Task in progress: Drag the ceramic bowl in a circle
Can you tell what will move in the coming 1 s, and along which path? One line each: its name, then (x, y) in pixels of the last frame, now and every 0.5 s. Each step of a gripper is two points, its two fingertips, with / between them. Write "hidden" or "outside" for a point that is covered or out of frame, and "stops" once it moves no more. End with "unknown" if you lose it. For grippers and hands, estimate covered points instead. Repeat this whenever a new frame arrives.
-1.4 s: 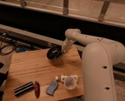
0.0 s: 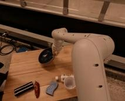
black ceramic bowl: (46, 56) (44, 57) (42, 58)
robot's right gripper: (55, 56)/(56, 56) (52, 56)/(53, 56) (50, 57)/(51, 57)

